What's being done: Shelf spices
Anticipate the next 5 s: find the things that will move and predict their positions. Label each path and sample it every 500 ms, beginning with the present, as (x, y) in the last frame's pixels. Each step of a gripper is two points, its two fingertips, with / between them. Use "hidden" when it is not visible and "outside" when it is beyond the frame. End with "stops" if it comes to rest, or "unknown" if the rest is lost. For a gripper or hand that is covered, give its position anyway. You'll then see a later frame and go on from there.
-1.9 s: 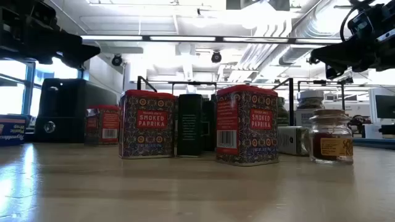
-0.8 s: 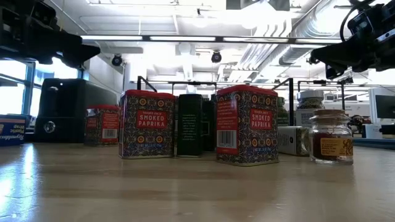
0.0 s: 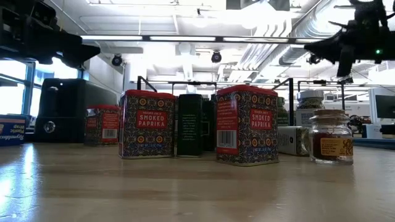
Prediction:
green herb spice jar: (278, 121) (278, 121) (278, 121) (278, 121) (278, 121) (278, 121) (277, 121) (270, 104) hidden hidden hidden
robot's right gripper: (303, 45)/(303, 45) (293, 33)/(293, 33) (288, 68)/(288, 68) (287, 88)/(287, 88) (260, 67)/(260, 67) (266, 55)/(263, 64) (276, 104)/(268, 105) (273, 106)/(269, 107) (245, 71)/(246, 72) (249, 101)/(250, 102) (253, 104)/(253, 105)

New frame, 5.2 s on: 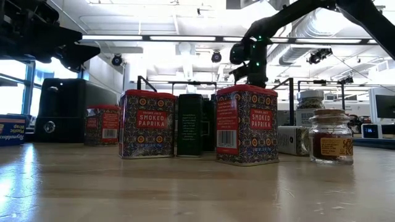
robot's right gripper: (256, 105)/(256, 105) (256, 106)/(256, 105) (258, 105)/(256, 104) (259, 105)/(257, 104) (258, 105)/(256, 105) (260, 105)/(258, 105) (261, 93)/(258, 92) (243, 63)/(240, 68) (214, 67)/(213, 75) (217, 90)/(218, 94) (217, 103)/(217, 105)

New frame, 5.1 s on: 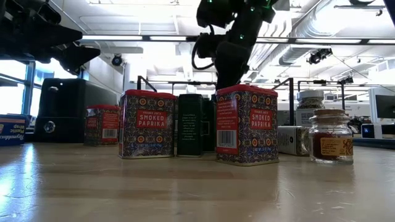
green-labelled spice jar: (220, 121) (224, 78) hidden hidden hidden (250, 94) hidden hidden hidden hidden hidden
robot's right gripper: (217, 103)/(217, 105) (218, 54)/(218, 59) (229, 75)/(230, 77) (234, 88)/(234, 91) (252, 87)/(251, 90) (244, 82)/(244, 85) (256, 97)/(255, 99) (259, 100)/(258, 102) (253, 82)/(253, 82) (256, 91)/(259, 91) (255, 93)/(258, 93)

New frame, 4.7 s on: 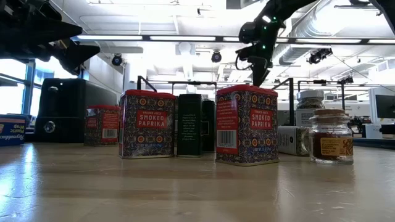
robot's right gripper: (254, 88)/(257, 88) (256, 98)/(258, 98) (258, 101)/(259, 101) (259, 103)/(260, 103) (254, 102)/(256, 102) (252, 101)/(254, 101) (250, 101)/(253, 101) (248, 100)/(250, 100) (249, 101)/(251, 100) (250, 97)/(251, 96) (260, 74)/(258, 77)

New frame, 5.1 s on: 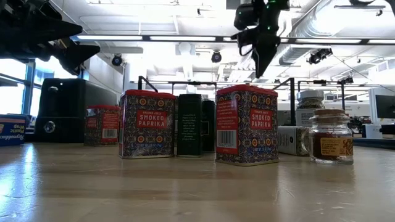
robot's right gripper: (260, 77)/(257, 79) (260, 94)/(259, 94) (257, 98)/(256, 99) (256, 98)/(253, 98) (256, 99)/(253, 98) (256, 99)/(252, 98) (255, 99)/(251, 97) (252, 86)/(248, 84) (218, 79)/(215, 82) (179, 72)/(183, 79) (190, 88)/(194, 89)

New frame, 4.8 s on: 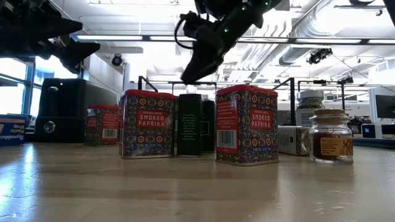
robot's left gripper: (100, 46)/(83, 28) (100, 46)/(83, 28) (100, 46)/(83, 28) (100, 46)/(83, 28) (100, 46)/(83, 28) (100, 46)/(83, 28) (100, 46)/(83, 27) (100, 40)/(83, 21) (102, 33)/(89, 8) (108, 69)/(106, 53) (119, 84)/(121, 72)
robot's right gripper: (183, 80)/(186, 84) (196, 93)/(199, 94) (201, 106)/(206, 104) (227, 96)/(231, 94) (218, 97)/(230, 100) (202, 92)/(212, 101) (193, 76)/(196, 82) (186, 85)/(189, 91) (186, 78)/(186, 92) (180, 79)/(180, 84) (186, 92)/(189, 97)

